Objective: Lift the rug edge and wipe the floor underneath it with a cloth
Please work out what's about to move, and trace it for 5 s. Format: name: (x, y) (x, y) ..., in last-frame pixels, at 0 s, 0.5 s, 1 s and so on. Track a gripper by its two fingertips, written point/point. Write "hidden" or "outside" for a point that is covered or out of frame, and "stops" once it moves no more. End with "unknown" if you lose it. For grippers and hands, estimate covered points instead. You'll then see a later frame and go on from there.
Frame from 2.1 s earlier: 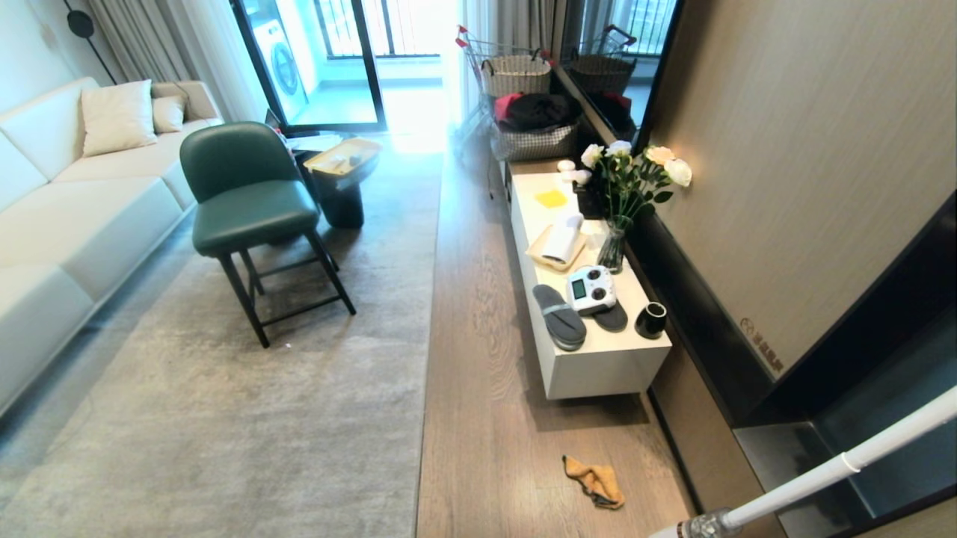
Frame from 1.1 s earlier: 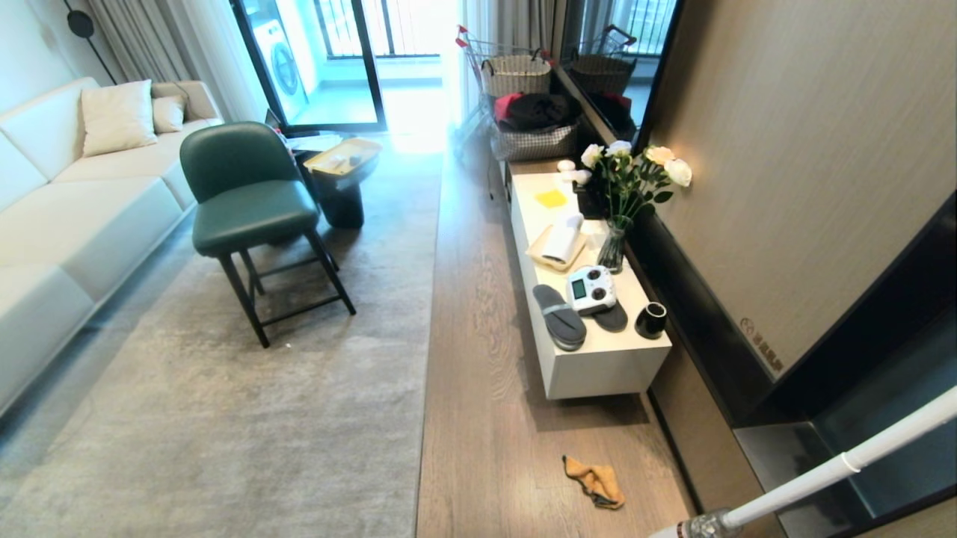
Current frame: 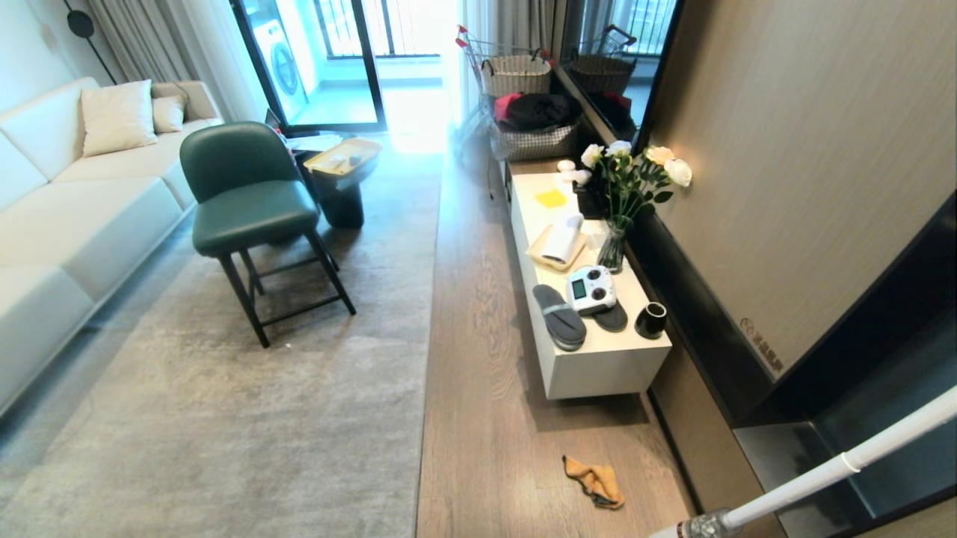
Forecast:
orange cloth: (595, 481) (595, 481) (595, 481) (595, 481) (595, 481) (595, 481) (596, 480) (598, 477) (600, 475) (603, 470) (606, 464)

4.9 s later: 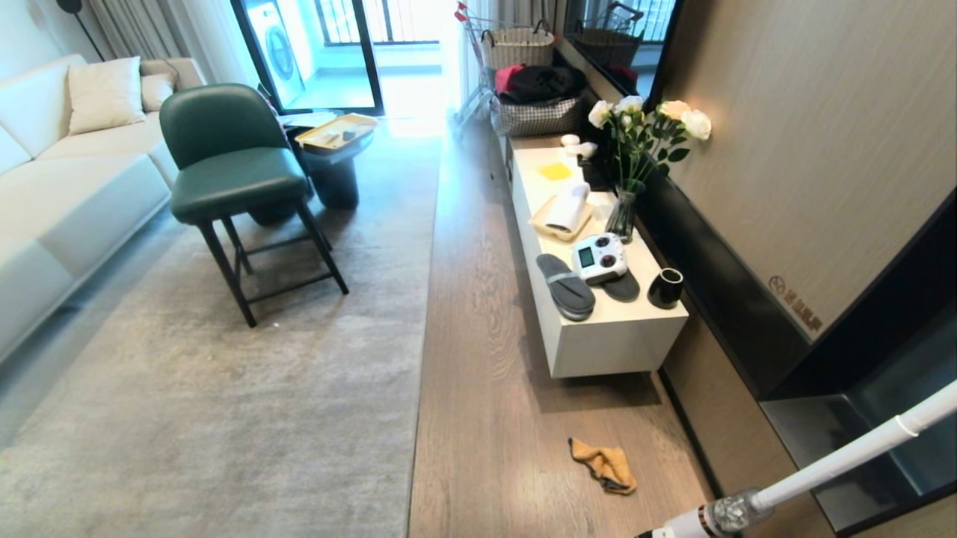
orange cloth: (606, 465) (611, 455) (618, 445) (623, 434) (628, 426) (628, 426) (630, 423) (630, 423) (630, 419) (632, 400) (635, 378)

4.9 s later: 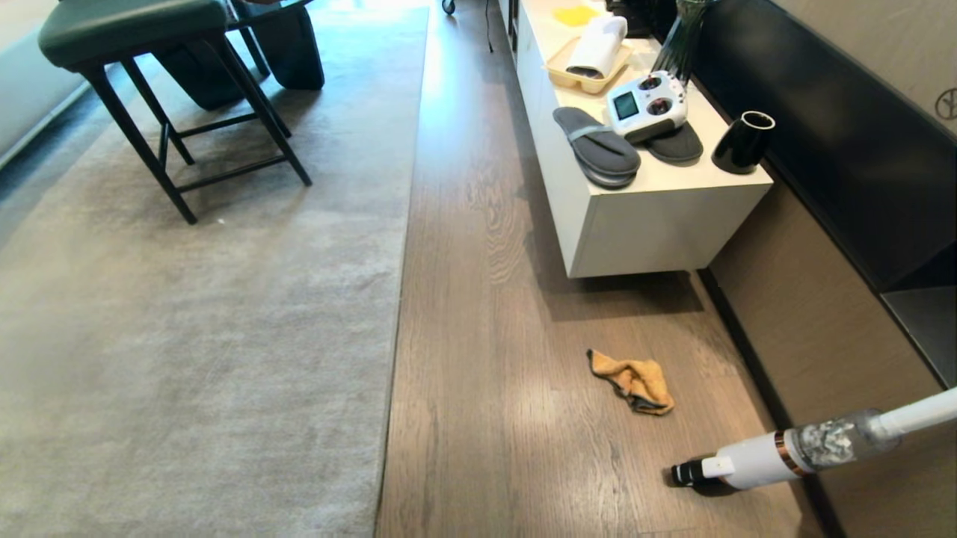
orange cloth: (634, 381) (639, 360) (646, 339) (656, 320) (666, 300) (678, 280) (695, 259) (719, 239) (749, 218) (771, 204) (773, 202)

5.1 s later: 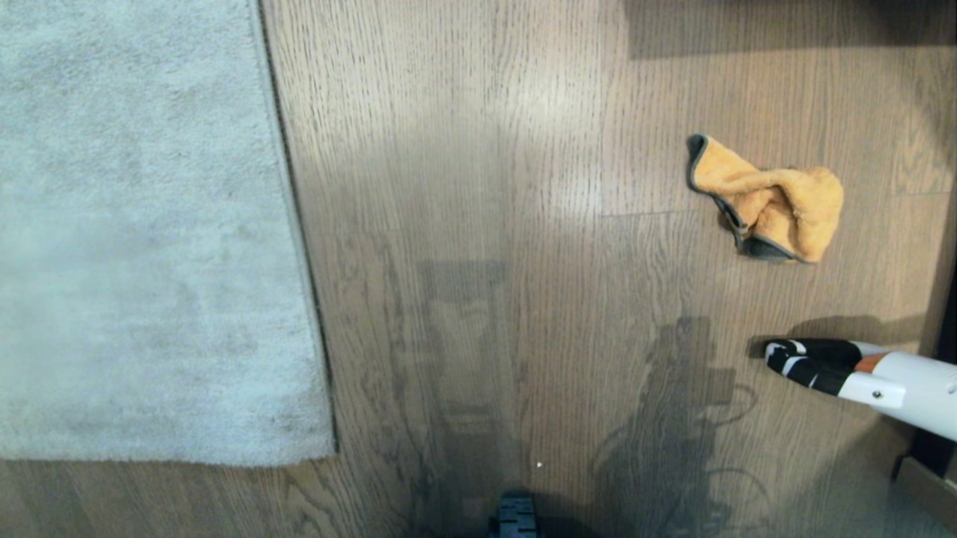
robot's right gripper: outside outside outside outside (946, 395)/(948, 394) (864, 330)/(869, 328) (806, 310)/(854, 293) (770, 272)/(834, 253) (750, 240)/(823, 225) (742, 232)/(818, 215) (747, 225)/(827, 209)

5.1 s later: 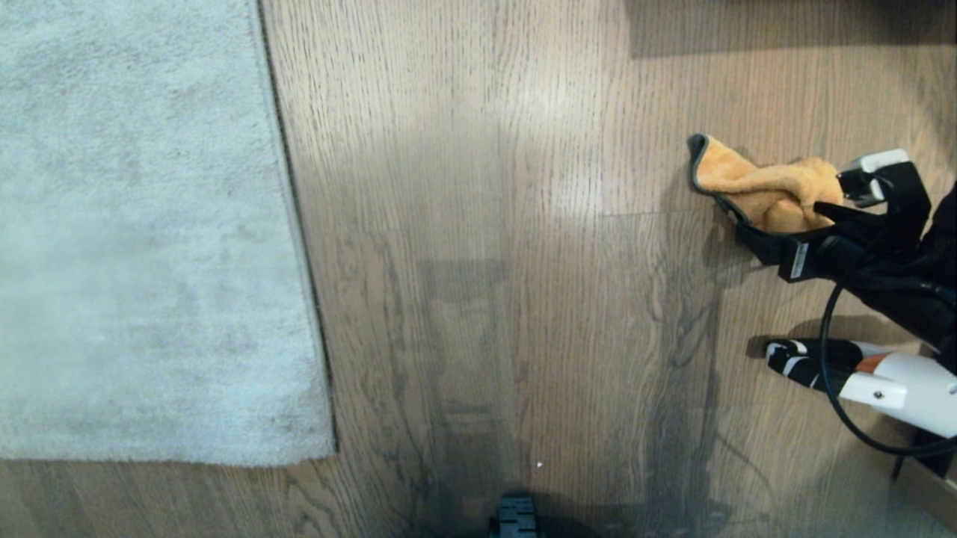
robot's right gripper: (746, 226)/(826, 209) (757, 227)/(813, 215) (785, 223)/(786, 223) (790, 220)/(792, 220) (807, 221)/(809, 220) (806, 223)/(832, 218) (799, 214)/(865, 202) (787, 202)/(867, 187) (776, 208)/(858, 193) (769, 210)/(851, 195) (787, 209)/(827, 201)

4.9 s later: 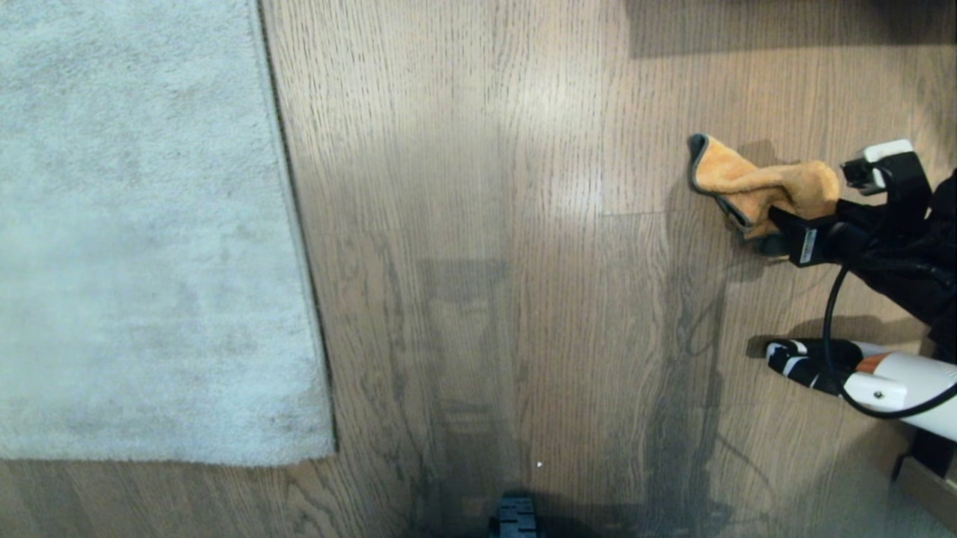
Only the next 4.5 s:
orange cloth: (770, 197) (769, 195) (779, 199) (811, 213) (867, 263) (876, 320) (885, 376) (889, 430) (880, 459) (879, 458)
robot's right gripper: (784, 209)/(830, 201) (804, 208)/(811, 207) (822, 216)/(829, 215) (861, 232)/(869, 230) (933, 279)/(942, 278) outside outside outside outside outside

